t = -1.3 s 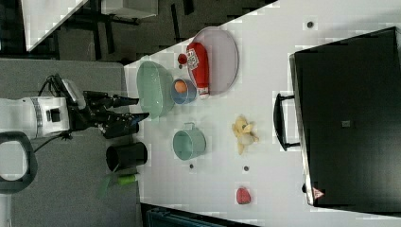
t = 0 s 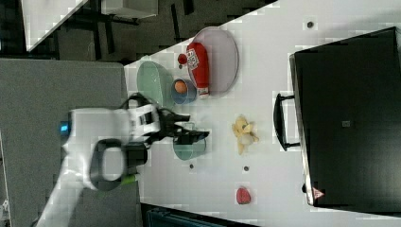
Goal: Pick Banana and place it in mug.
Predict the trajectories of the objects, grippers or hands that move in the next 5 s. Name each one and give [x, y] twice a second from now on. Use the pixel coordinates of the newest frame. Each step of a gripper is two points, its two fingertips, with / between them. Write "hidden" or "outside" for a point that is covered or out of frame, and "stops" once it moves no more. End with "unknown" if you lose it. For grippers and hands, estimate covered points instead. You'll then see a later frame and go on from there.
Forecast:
yellow peeled toy banana: [244, 134] [245, 133] [246, 133] [245, 130] [234, 125] [192, 117] [157, 116] [148, 132] [147, 144] [166, 145] [184, 146]
black robot gripper: [190, 118]/[209, 134] [212, 125]/[228, 137] [235, 133]/[247, 139] [245, 135]/[254, 139] [233, 131]/[240, 133] [192, 126]/[199, 129] [159, 126]/[166, 129] [148, 140]/[155, 145] [144, 148]/[151, 155] [152, 144]/[162, 152] [160, 140]/[174, 148]

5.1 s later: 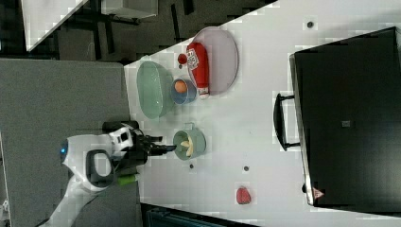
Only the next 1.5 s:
black robot gripper: [162, 139]/[177, 147] [128, 126]/[139, 148] [115, 121]/[122, 153] [125, 124]/[130, 160]

